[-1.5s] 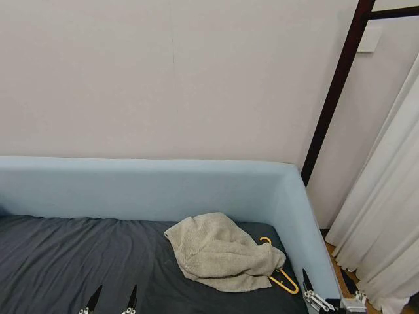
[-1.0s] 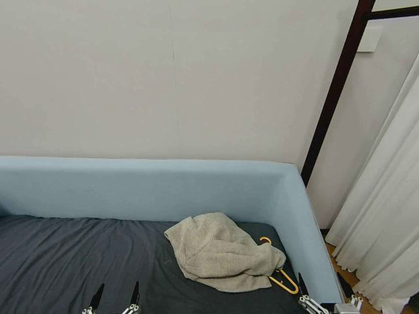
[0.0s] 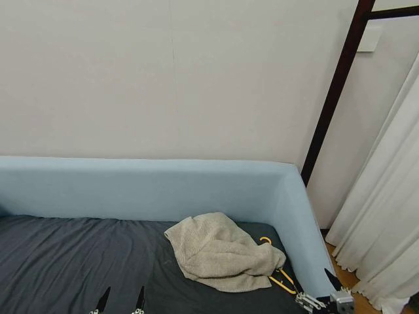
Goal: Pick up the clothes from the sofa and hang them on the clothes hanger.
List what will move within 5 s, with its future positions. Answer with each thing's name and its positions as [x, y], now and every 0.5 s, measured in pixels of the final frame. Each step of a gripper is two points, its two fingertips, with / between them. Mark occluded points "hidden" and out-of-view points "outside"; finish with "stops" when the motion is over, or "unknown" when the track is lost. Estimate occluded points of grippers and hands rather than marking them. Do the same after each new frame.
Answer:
beige knit jacket: [223, 254] [223, 254] [223, 254] [223, 254] [223, 254] [222, 254] [220, 254] [218, 254] [199, 248] [181, 242] [170, 246]
robot's left gripper: [110, 290]/[141, 288] [110, 300]/[141, 299] [108, 310]/[140, 308] outside/[135, 313] outside/[130, 312] [97, 313]/[130, 309] [98, 312]/[131, 306] [97, 308]/[129, 302] [96, 304]/[128, 298] [93, 308]/[126, 300] [93, 313]/[125, 305]
robot's right gripper: [325, 271]/[295, 274] [284, 241]/[262, 250] [230, 248]/[212, 260] [205, 255]/[187, 267] [192, 261]/[179, 271] [192, 264]/[190, 266] [197, 246]/[197, 246] [196, 219]/[196, 219] [200, 161]/[199, 161] [177, 144]/[177, 144] [156, 143]/[156, 143]

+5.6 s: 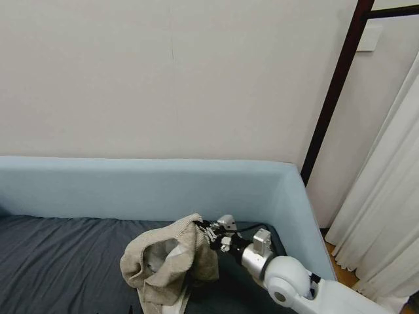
beige knit jacket: [170, 268] [177, 268] [182, 269] stops
robot's left gripper: outside/[129, 308] outside/[135, 310] outside/[138, 309] [111, 312]/[141, 307] [108, 307]/[138, 303] [105, 300]/[134, 297] [109, 294]/[137, 291] [117, 288]/[144, 288] [121, 267]/[146, 272] [132, 272]/[154, 279] [140, 275]/[160, 282]
robot's right gripper: [197, 221]/[197, 221] [230, 242]/[229, 242] [241, 238]/[236, 241] [256, 237]/[240, 241] [256, 260]/[237, 259] [245, 287]/[226, 283] [235, 287]/[219, 282] [229, 285]/[223, 283] [228, 282]/[228, 282] stops

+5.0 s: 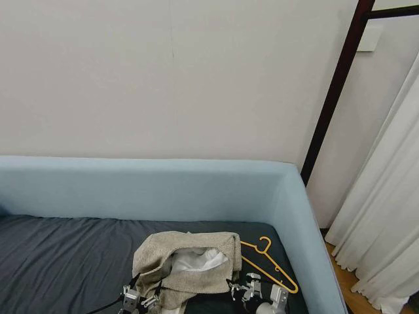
beige knit jacket: [182, 270] [182, 270] [183, 270] [185, 262] [186, 246] [179, 248] [177, 269] [186, 277] stops
robot's left gripper: [140, 275]/[160, 282] [147, 275]/[156, 278] [149, 274]/[150, 275] [135, 235]/[136, 235] [129, 191]/[130, 191] [89, 159]/[90, 159] [117, 205]/[118, 205] [116, 225]/[116, 225] [118, 227]/[118, 227] [122, 230]/[122, 230] [126, 231]/[127, 231]
robot's right gripper: [229, 280]/[229, 280] [229, 281]/[229, 281] [229, 280]/[229, 280] [239, 250]/[239, 250] [247, 213]/[247, 213] [259, 188]/[259, 188] [238, 228]/[238, 228] [223, 236]/[223, 236] [233, 236]/[226, 236] [262, 244]/[246, 246] [267, 248]/[251, 255]

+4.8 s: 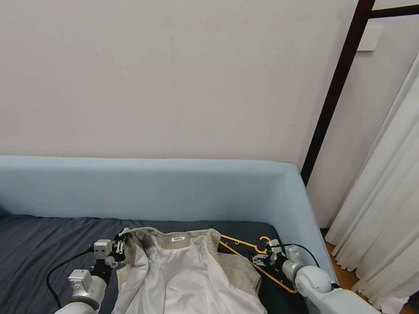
yellow clothes hanger: [259, 259] [259, 259] [259, 259] [260, 259] [259, 256] [253, 249] [246, 243] [235, 243] [220, 249] [206, 254] [198, 253]
robot's left gripper: [124, 231]/[125, 231] [127, 232]/[128, 232] [129, 232]/[130, 232] [129, 231]/[130, 231] [130, 232]/[131, 232] [133, 233]/[133, 233] [132, 231]/[133, 232] [132, 231]/[133, 231] [140, 235]/[140, 235] [151, 238]/[152, 238] [163, 245]/[164, 245]
robot's right gripper: [267, 246]/[250, 252] [273, 253]/[257, 259] [276, 256]/[263, 261] [272, 259]/[268, 260] [273, 254]/[272, 254] [279, 234]/[278, 234] [277, 231]/[276, 232] [242, 255]/[241, 257] [232, 254]/[231, 255] [219, 252]/[218, 253] [213, 245]/[212, 246]

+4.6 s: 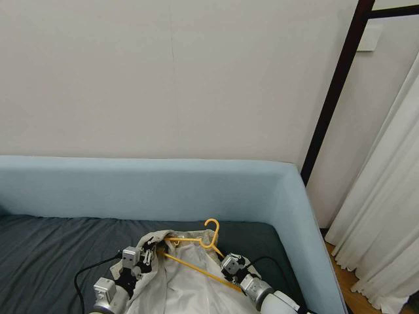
beige knit jacket: [185, 278] [184, 277] [184, 277] [183, 277] [183, 275] [183, 273] [183, 271] [180, 272] [175, 272] stops
yellow clothes hanger: [203, 255] [197, 252] [191, 249] [187, 248] [192, 242] [198, 238] [199, 236] [196, 234] [185, 233] stops
robot's left gripper: [154, 239]/[154, 239] [166, 243]/[166, 243] [175, 232]/[176, 232] [188, 231]/[189, 231] [188, 251]/[189, 252] [179, 260]/[188, 265] [166, 234]/[187, 249] [141, 200]/[159, 216] [134, 211]/[145, 231] [152, 211]/[161, 229] [161, 222]/[164, 233]
robot's right gripper: [219, 251]/[218, 252] [211, 243]/[210, 244] [204, 241]/[204, 242] [202, 240]/[201, 241] [208, 235]/[207, 236] [213, 229]/[212, 230] [215, 227]/[214, 228] [208, 224]/[207, 225] [196, 223]/[195, 224] stops

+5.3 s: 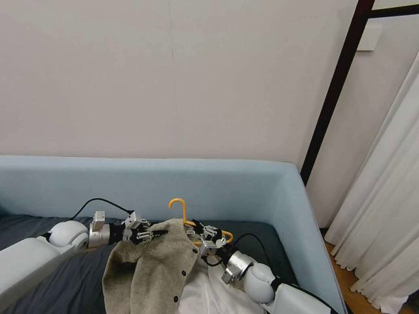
yellow clothes hanger: [183, 233] [183, 234] [181, 233] [178, 229] [177, 228] [176, 229] [173, 230] [171, 231] [169, 231] [165, 234] [164, 237]
robot's left gripper: [164, 226]/[166, 231] [166, 230]/[166, 232] [162, 229]/[163, 231] [158, 226]/[158, 229] [156, 228]/[157, 230] [157, 229]/[158, 231] [152, 230]/[153, 232] [151, 231]/[152, 233] [149, 230]/[150, 233] [144, 232]/[145, 234] [140, 233]/[141, 236]
robot's right gripper: [194, 222]/[194, 223] [195, 223]/[195, 224] [199, 223]/[193, 233] [229, 229]/[209, 244] [237, 240]/[219, 243] [235, 242]/[218, 244] [226, 241]/[213, 243] [219, 241]/[216, 241] [220, 241]/[220, 241] [227, 226]/[227, 226] [228, 213]/[228, 213]

